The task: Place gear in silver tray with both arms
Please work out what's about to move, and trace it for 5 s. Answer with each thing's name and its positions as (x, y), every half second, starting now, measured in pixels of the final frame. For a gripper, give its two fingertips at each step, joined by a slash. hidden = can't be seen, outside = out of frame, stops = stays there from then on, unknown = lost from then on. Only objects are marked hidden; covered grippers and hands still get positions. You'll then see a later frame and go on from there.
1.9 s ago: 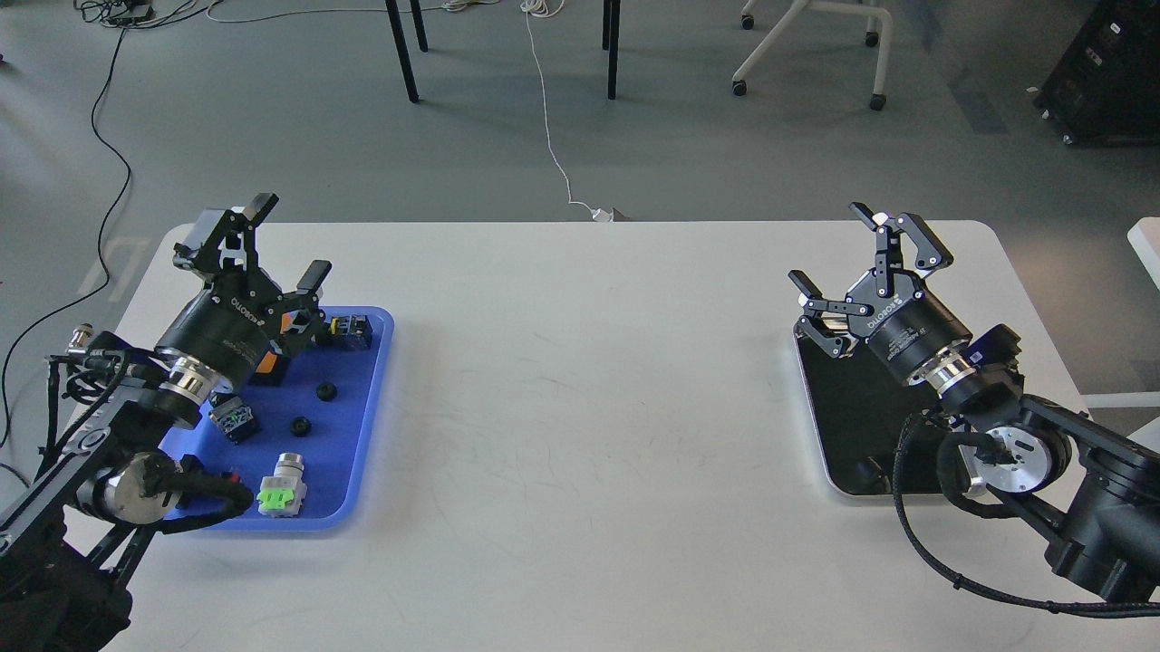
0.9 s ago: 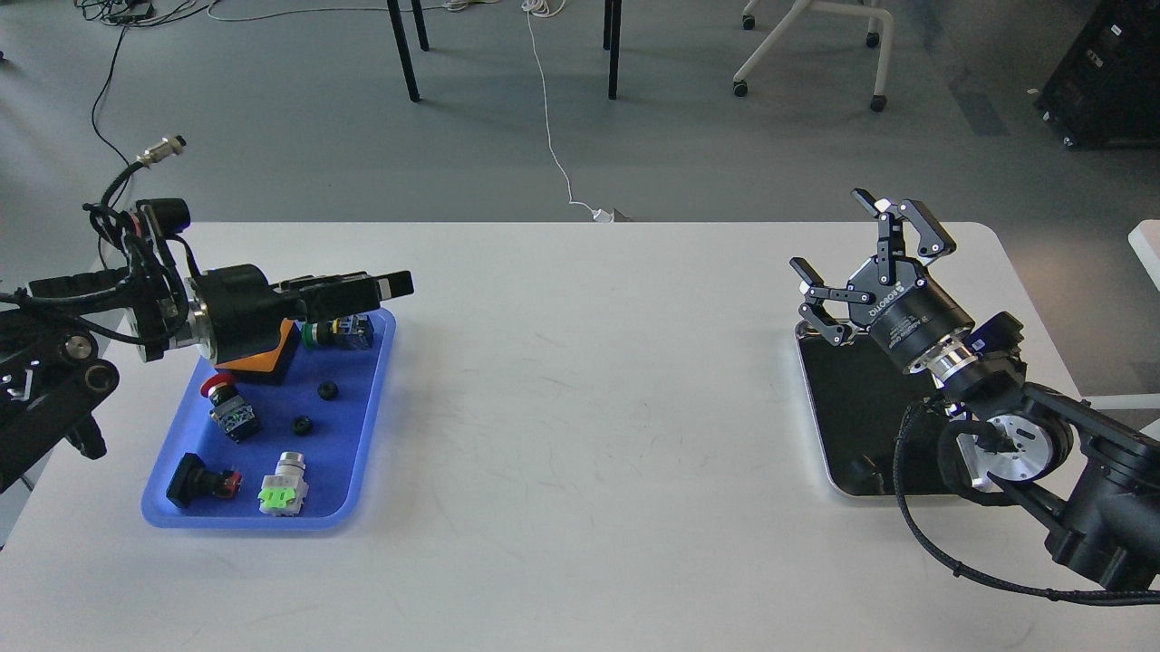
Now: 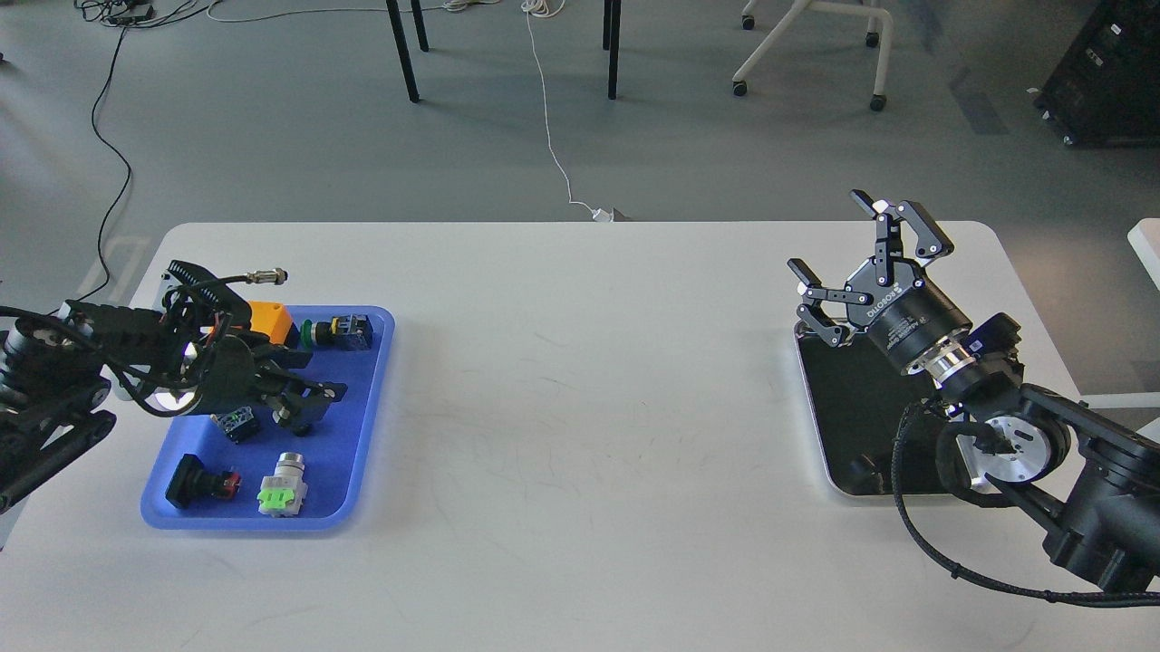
small black gear: hidden (326, 391) (326, 391) (326, 391) (326, 391) (326, 391) (346, 364) (541, 344) hidden hidden hidden
robot's left gripper: (344, 390)/(311, 362) (344, 398)/(314, 375) (335, 396)/(315, 381) (339, 398)/(318, 383) (334, 399)/(327, 394) (328, 396)/(322, 392) (352, 365)/(346, 360) (545, 320)/(541, 312) (651, 394)/(648, 384) (663, 439)/(659, 428) (678, 470)/(674, 459)
robot's right gripper: (852, 195)/(795, 257) (855, 195)/(798, 257) (855, 197)/(797, 259) (854, 198)/(797, 260) (856, 198)/(799, 260) (857, 198)/(799, 260) (855, 195)/(797, 258) (860, 193)/(802, 256) (927, 219)/(870, 278) (944, 230)/(888, 288) (944, 231)/(888, 289)

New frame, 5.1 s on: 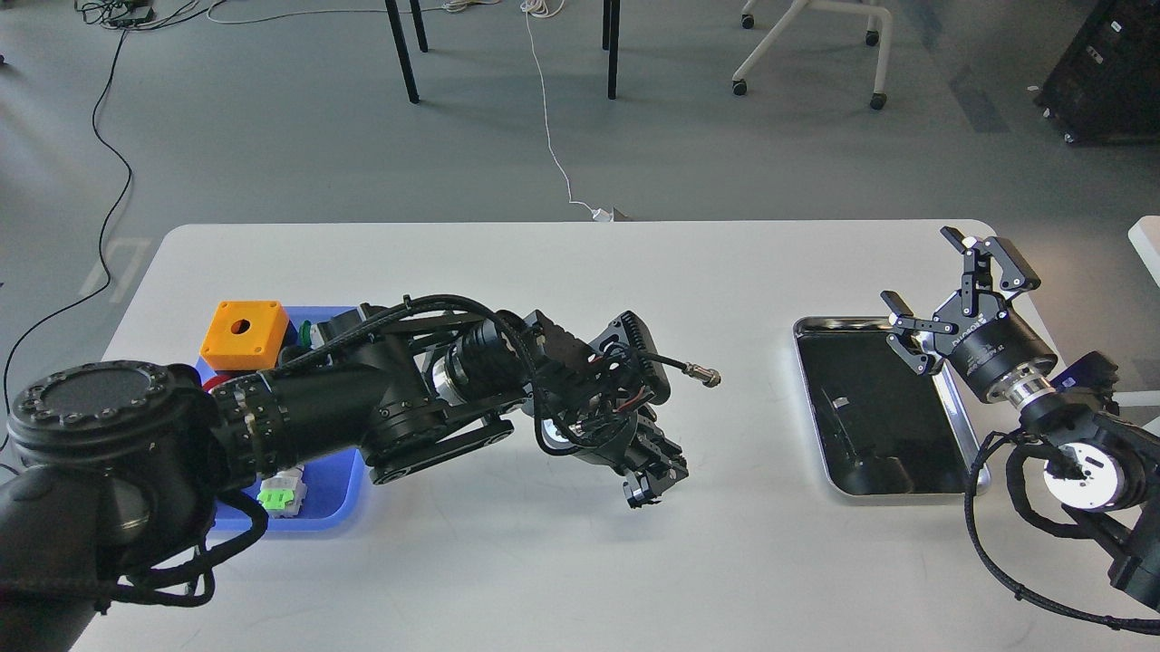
robot's left gripper: (681, 472)/(677, 461) (673, 491)/(667, 469) (673, 495)/(655, 437) (655, 314)/(614, 301) (354, 105)/(402, 172) (265, 161)/(327, 220) stops
robot's right gripper: (944, 231)/(888, 289) (944, 234)/(888, 292) (943, 235)/(887, 293) (937, 233)/(882, 292) (916, 223)/(862, 283) (724, 198)/(738, 249) (643, 429)/(681, 387) (629, 496)/(643, 432) (646, 504)/(654, 455) (662, 507)/(668, 466) (666, 504)/(670, 474)

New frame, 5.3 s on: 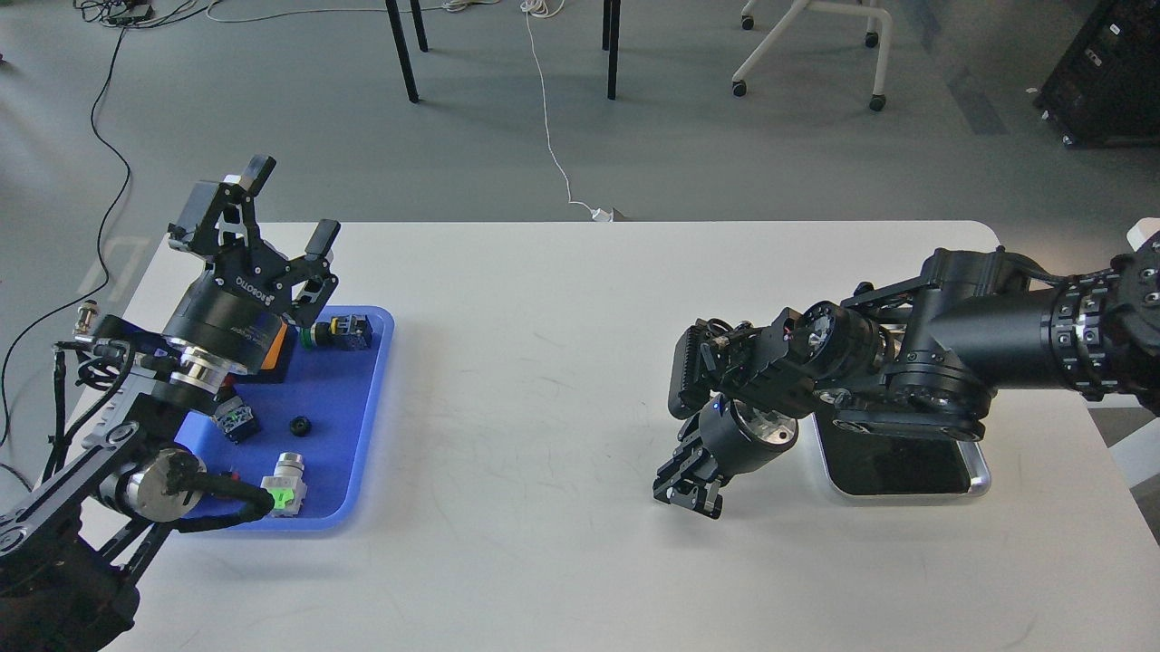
small black gear: (663, 484) hidden hidden hidden (881, 386) stops
robot's left gripper: (264, 163)/(328, 221) (265, 163)/(329, 220) (272, 163)/(337, 221) (284, 163)/(348, 220) (284, 162)/(348, 220) (284, 163)/(347, 220) (374, 204)/(389, 250) (330, 419)/(291, 375) (317, 424)/(289, 393) (319, 436)/(295, 411) (318, 436)/(295, 413)
robot's right gripper: (666, 497)/(668, 484) (664, 469)/(665, 458) (807, 360)/(813, 350) (878, 381)/(887, 368) (857, 394)/(895, 347) (746, 208)/(786, 228) (786, 153)/(743, 221) (786, 169)/(741, 236) (791, 173)/(747, 239) stops

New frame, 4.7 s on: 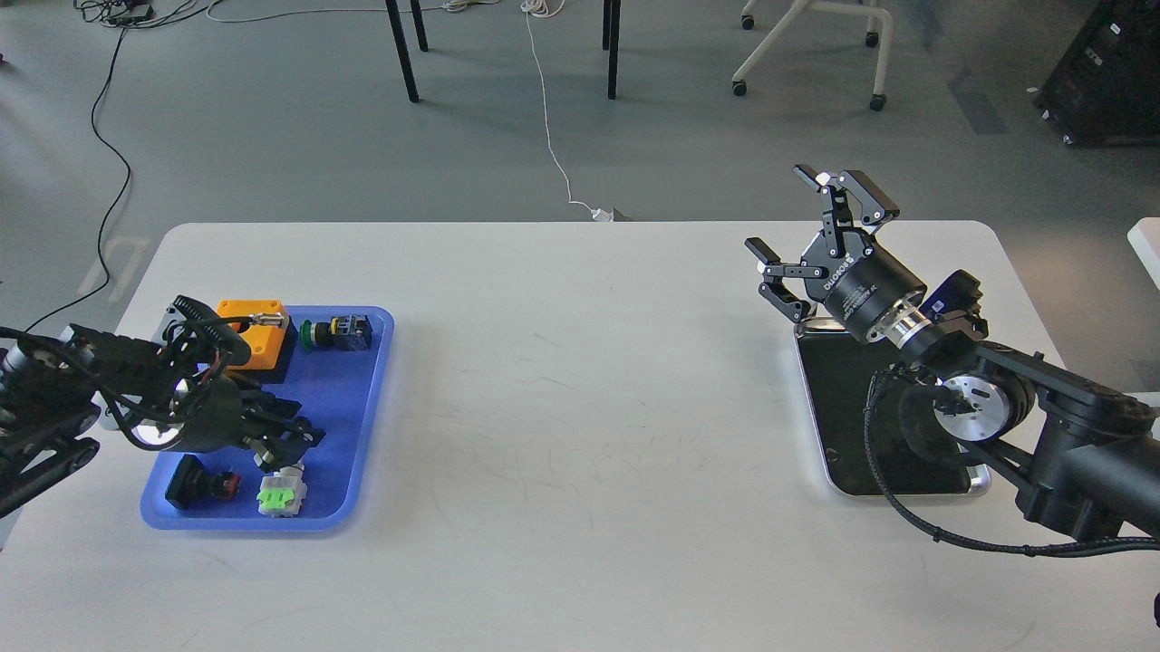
small black gear: (301, 426) (301, 426) (301, 426) (303, 419) (360, 381) (520, 359) hidden hidden (667, 496) stops
robot's left gripper: (321, 437)/(298, 413) (315, 434)/(291, 413) (306, 436)/(294, 425) (302, 431)/(298, 427) (343, 374)/(339, 369) (579, 381)/(576, 373) (688, 470)/(686, 462) (698, 501)/(696, 491) (677, 522)/(663, 471) (652, 379)/(609, 339) (403, 108)/(420, 169)
robot's right gripper: (796, 171)/(751, 237) (797, 177)/(753, 243) (797, 177)/(753, 243) (798, 177)/(753, 243) (798, 177)/(753, 243) (796, 141)/(750, 210) (780, 50)/(730, 129) (782, 53)/(731, 131) (787, 61)/(737, 138) (809, 78)/(761, 155) (704, 289)/(736, 319)

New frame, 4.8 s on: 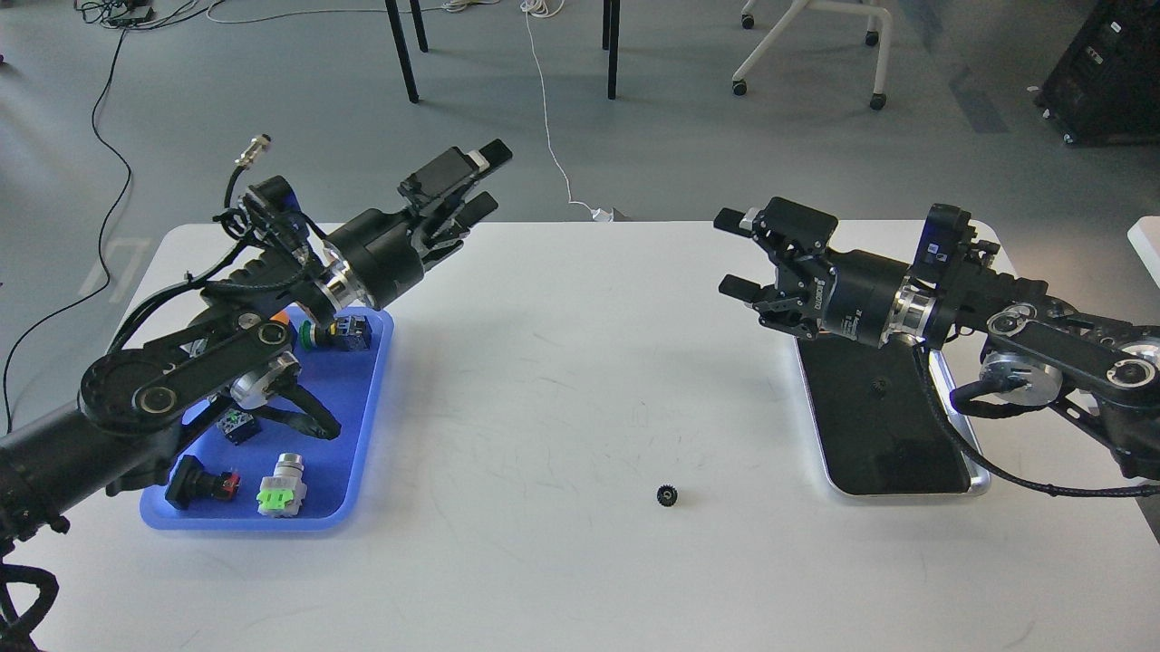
small black gear: (667, 496) (667, 496) hidden (667, 496) (667, 496) (667, 496) (668, 445) hidden hidden (870, 427) (870, 427)
robot's left gripper: (520, 160)/(507, 206) (304, 116)/(353, 182) (299, 139)/(351, 203) (314, 143)/(365, 206) (308, 137)/(361, 201) (308, 136)/(362, 200) (309, 136)/(363, 199) (330, 143)/(382, 206) (345, 145)/(397, 208) stops
robot's right gripper: (729, 201)/(726, 265) (667, 398)/(709, 372) (666, 508)/(687, 444) (667, 516)/(678, 465) (664, 520)/(672, 478) (673, 509)/(675, 495) (665, 478)/(668, 466) (822, 386)/(827, 375) (884, 430)/(893, 415) (849, 425)/(883, 372) (722, 201)/(748, 238)

